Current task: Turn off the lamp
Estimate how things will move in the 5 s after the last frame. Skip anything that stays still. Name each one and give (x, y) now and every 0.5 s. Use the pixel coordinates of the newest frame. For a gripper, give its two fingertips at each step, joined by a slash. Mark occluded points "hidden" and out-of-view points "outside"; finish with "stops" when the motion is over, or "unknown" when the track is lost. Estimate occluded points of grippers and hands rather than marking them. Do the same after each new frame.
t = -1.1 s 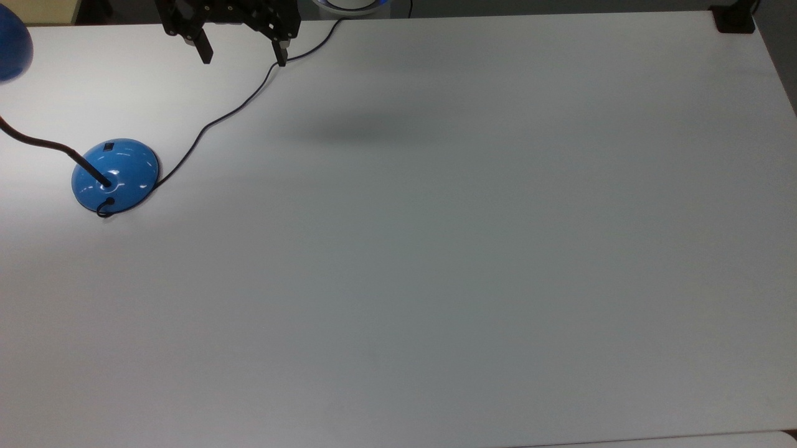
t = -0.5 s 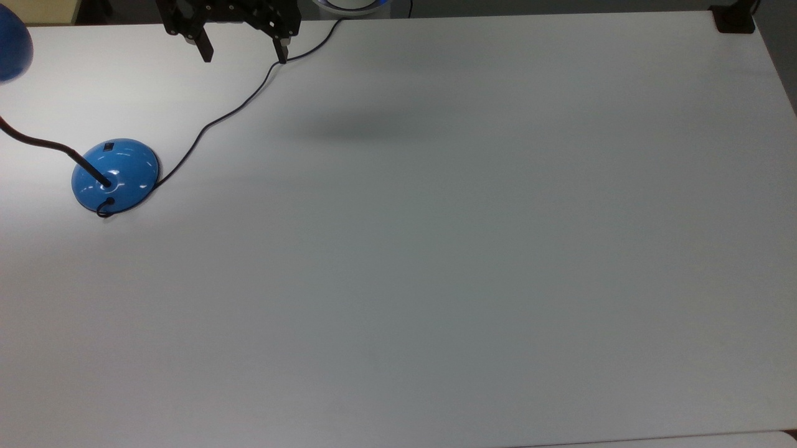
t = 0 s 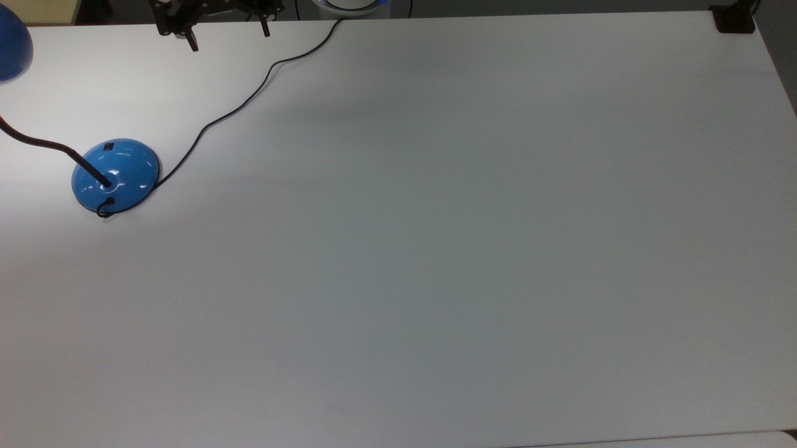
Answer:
gripper: (197, 46)/(262, 33) (198, 89)/(220, 86) (169, 119)/(170, 119) (136, 119)/(136, 119) (119, 134)/(120, 134) (107, 139)/(107, 140) (106, 141)/(106, 141) (106, 140)/(106, 140) (124, 86)/(124, 86) outside (189, 5)/(199, 5)

